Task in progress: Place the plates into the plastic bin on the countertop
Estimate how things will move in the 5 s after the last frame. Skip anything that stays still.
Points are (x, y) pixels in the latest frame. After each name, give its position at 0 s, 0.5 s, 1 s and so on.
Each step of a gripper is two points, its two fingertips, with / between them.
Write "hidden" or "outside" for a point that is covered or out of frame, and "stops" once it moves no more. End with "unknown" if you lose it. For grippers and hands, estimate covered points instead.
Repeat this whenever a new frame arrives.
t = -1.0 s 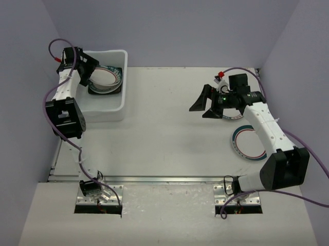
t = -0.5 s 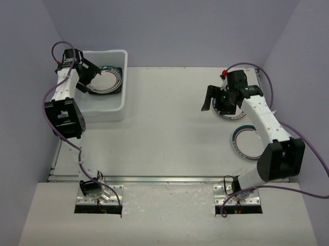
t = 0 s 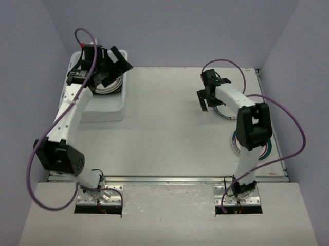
plate with lettered teal rim: (230, 105) (230, 105) (225, 104) (186, 100) (162, 97) (145, 90) (108, 70) (103, 70) (104, 74) (104, 77) (104, 78)
robot's left gripper: (114, 77)/(129, 67) (119, 98)/(136, 91) (118, 99)/(135, 92) (120, 97)/(134, 87) (141, 98)/(149, 87) (142, 92)/(142, 92) (88, 75)/(88, 74) (91, 77)/(91, 77) (83, 80)/(91, 66) (87, 78)/(99, 66) (187, 110)/(201, 106)
robot's right gripper: (209, 109)/(224, 104) (214, 110)/(222, 105) (218, 108)/(218, 108) (188, 106)/(188, 106) (167, 112)/(167, 112) (160, 117)/(162, 98) (168, 111)/(185, 103) (176, 87)/(190, 92) (180, 88)/(195, 92) (183, 87)/(200, 89) (207, 81)/(228, 80)

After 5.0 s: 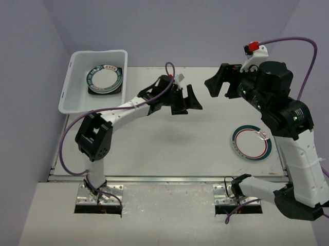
plate with teal and red rim: (251, 142) (251, 142) (251, 142) (229, 112) (148, 41) (95, 45) (98, 63) (101, 76) (103, 77) stops
robot's left gripper: (188, 110)/(201, 106) (218, 136)/(230, 131) (233, 137)/(239, 134) (235, 139)/(235, 139) (139, 47)/(139, 47) (76, 53)/(76, 53) (87, 70)/(87, 70) (86, 81)/(93, 67) (86, 91)/(96, 80) (101, 81)/(121, 76) (83, 108)/(104, 102)
robot's right gripper: (207, 81)/(228, 80) (209, 102)/(229, 101) (210, 107)/(229, 107) (208, 106)/(227, 106) (206, 101)/(225, 101) (200, 98)/(219, 97) (199, 98)/(218, 98) (197, 97)/(216, 97) (194, 95)/(212, 93) (208, 98)/(229, 95) (222, 116)/(244, 113)

